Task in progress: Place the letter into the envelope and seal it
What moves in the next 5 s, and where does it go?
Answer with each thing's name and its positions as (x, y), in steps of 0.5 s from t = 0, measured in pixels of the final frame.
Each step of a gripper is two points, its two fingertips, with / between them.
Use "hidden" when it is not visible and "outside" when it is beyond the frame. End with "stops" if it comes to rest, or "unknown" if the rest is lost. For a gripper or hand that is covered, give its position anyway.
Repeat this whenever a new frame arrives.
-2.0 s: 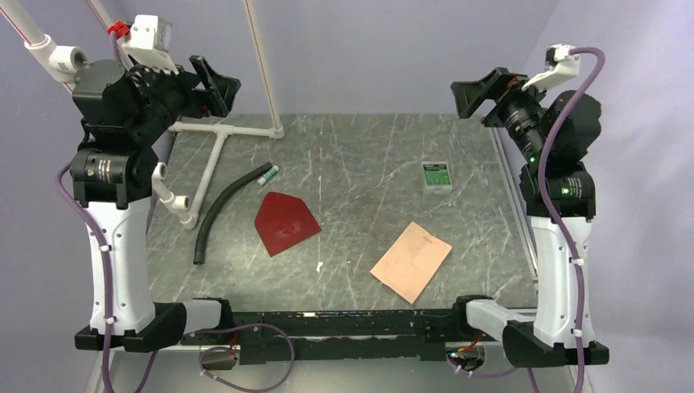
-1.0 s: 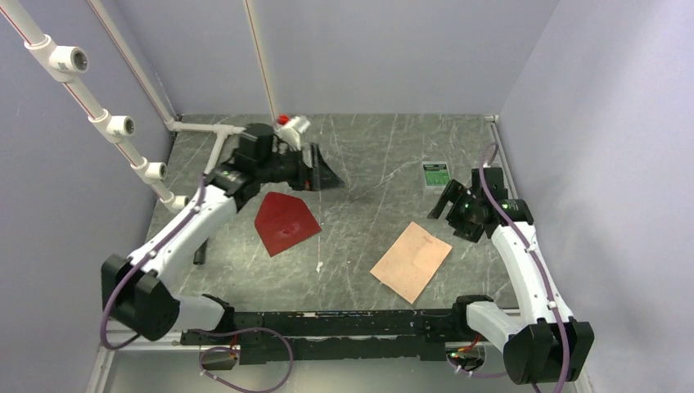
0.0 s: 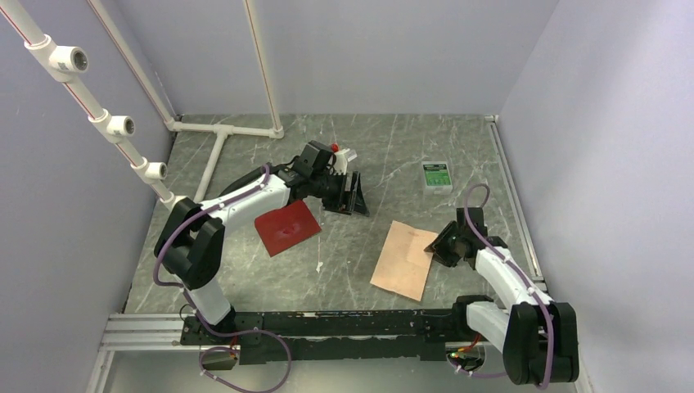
tan paper letter: (404, 259) (400, 248) (402, 213) (399, 171) (397, 149) (398, 147) (399, 150) (391, 153) (367, 174) (366, 199) (362, 207)
robot's left gripper: (351, 213)/(368, 214) (347, 209)/(368, 210) (343, 186)/(363, 182) (360, 171)/(371, 164) (372, 160)/(373, 156) (375, 162)/(376, 158) (377, 155)/(377, 155) (364, 151)/(364, 151) (352, 153)/(352, 153) (356, 174)/(356, 174) (353, 182)/(353, 182)
robot's right gripper: (427, 249)/(433, 255) (422, 240)/(422, 240) (424, 184)/(424, 184) (430, 141)/(430, 141) (430, 127)/(430, 127) (430, 126)/(430, 126) (429, 127)/(429, 127) (415, 145)/(425, 141) (415, 164)/(423, 148) (397, 182)/(405, 165) (379, 202)/(379, 200)

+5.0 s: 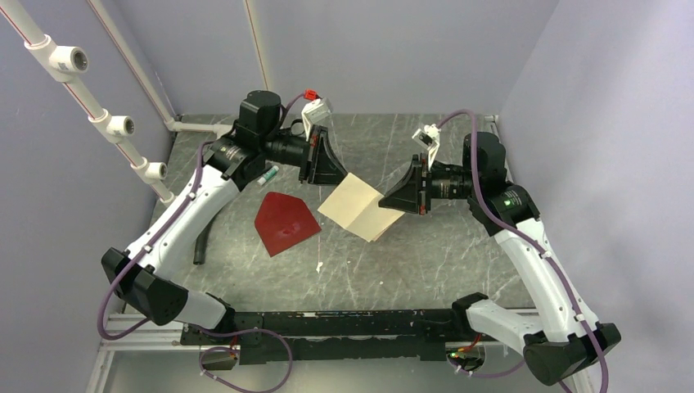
tan paper letter: (361, 207) (366, 200) (367, 191) (368, 186) (365, 192) (363, 198) (360, 179) (362, 148) (366, 149) (364, 162) (365, 171)
robot's left gripper: (353, 183)/(353, 183) (313, 154)/(330, 172) (331, 157)/(344, 174) (357, 186)/(359, 202) (351, 175)/(359, 201) (357, 195)/(357, 201) (354, 180)/(354, 180) (357, 150)/(357, 150) (360, 150)/(362, 152) (270, 213)/(299, 206) (247, 224)/(273, 212)
robot's right gripper: (379, 202)/(379, 201) (381, 198)/(381, 198) (376, 187)/(376, 187) (372, 181)/(372, 181) (371, 184)/(371, 184) (369, 184)/(369, 184) (368, 174)/(379, 162) (371, 155)/(379, 152) (369, 144)/(369, 144) (366, 158)/(366, 158) (366, 171)/(366, 171)

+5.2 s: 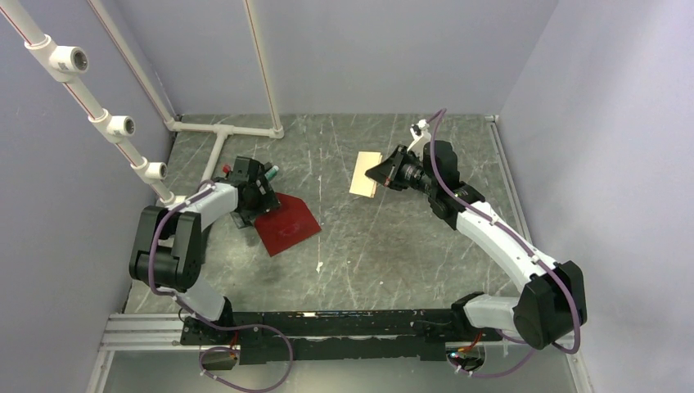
tan paper letter: (365, 174) (366, 179) (362, 195) (347, 207) (332, 220) (319, 231) stops
red envelope: (286, 223) (297, 223) (308, 237) (308, 237) (309, 237) (310, 237) (315, 237) (318, 237) (320, 237) stops
robot's left gripper: (251, 223)/(275, 211) (277, 205)/(297, 198) (297, 206)/(317, 201) (272, 231)/(294, 221) (278, 251)/(295, 239) (284, 249)/(299, 238) (288, 248)/(301, 238) (290, 247)/(301, 239) (292, 244)/(302, 237) (296, 243)/(305, 236) (289, 235)/(302, 228)
robot's right gripper: (367, 172)/(368, 172) (368, 177)/(368, 177) (363, 195)/(363, 195) (331, 211)/(331, 211) (327, 227)/(327, 227) (318, 231)/(318, 231) (315, 235)/(315, 235) (308, 233)/(318, 235) (321, 231)/(325, 232) (320, 236)/(322, 236) (330, 223)/(336, 223)

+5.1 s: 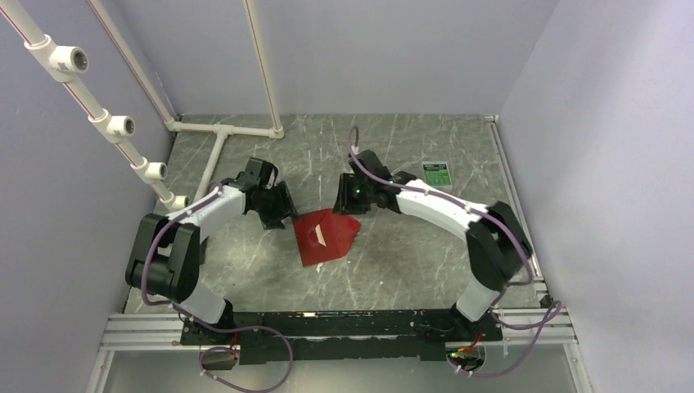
green and white glue stick: hidden (268, 175) (268, 175) (271, 176) (284, 180) (315, 165) (335, 151) (336, 158) (337, 170) (336, 183) (335, 194)
clear glue stick cap: hidden hidden hidden hidden (287, 189) (315, 161) (336, 140) (337, 140) hidden hidden hidden
robot's left gripper: (284, 226)/(299, 218) (263, 185)/(281, 174) (256, 180)/(277, 177) (264, 179)/(280, 179) (282, 177)/(283, 177) (328, 152)/(329, 151) (338, 151)/(339, 150) (337, 153)/(338, 151) (324, 159)/(335, 152) (328, 181)/(333, 178) (334, 193)/(338, 190)
robot's right gripper: (334, 212)/(341, 213) (348, 207)/(355, 207) (362, 201)/(369, 202) (361, 203)/(367, 204) (363, 210)/(369, 211) (335, 188)/(351, 193) (327, 168)/(336, 173) (328, 168)/(331, 169) (336, 183)/(339, 180) (338, 199)/(341, 196) (340, 207)/(342, 203)

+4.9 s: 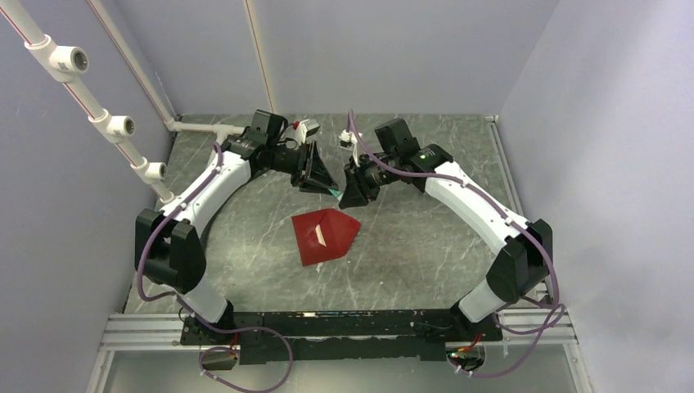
green and white glue stick: (335, 193) (335, 193) (339, 167) (340, 154) (340, 153) (337, 155) (316, 148) (322, 165) (326, 177) stops
clear glue stick cap: hidden (345, 198) (350, 169) (351, 155) (351, 153) (353, 157) (374, 146) hidden (418, 218) stops
robot's left gripper: (333, 192)/(337, 188) (337, 195)/(339, 193) (346, 163)/(348, 160) (347, 151)/(348, 148) (343, 153)/(344, 150) (337, 153)/(338, 150) (309, 142)/(310, 139) (321, 162)/(323, 160) (326, 178)/(329, 177) stops
robot's right gripper: (340, 205)/(342, 201) (342, 208)/(346, 204) (350, 164)/(358, 169) (351, 151)/(352, 156) (349, 151)/(351, 155) (348, 154)/(349, 156) (375, 143)/(377, 144) (406, 194)/(410, 196) (414, 218)/(420, 218) (406, 211)/(424, 213) (354, 185)/(372, 179)

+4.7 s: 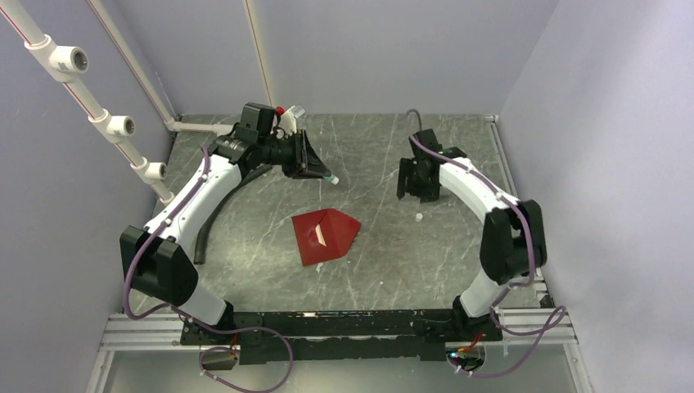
green and white glue stick: (326, 177) (333, 179) (334, 180) (333, 168) (330, 149) (328, 148) (330, 168) (329, 180) (328, 186) stops
robot's left gripper: (326, 175)/(329, 174) (331, 177)/(334, 176) (335, 178)/(337, 177) (334, 168)/(338, 167) (332, 150)/(337, 149) (335, 149)/(336, 149) (336, 176)/(337, 178) (334, 187)/(334, 189) stops
robot's right gripper: (400, 198)/(421, 201) (337, 193)/(351, 180) (335, 191)/(339, 187) (328, 179)/(331, 178) (326, 161)/(328, 160) (321, 164)/(329, 164) (328, 175)/(339, 168) (327, 175)/(332, 170) (327, 174)/(331, 171) (326, 172)/(330, 168) (328, 176)/(329, 174)

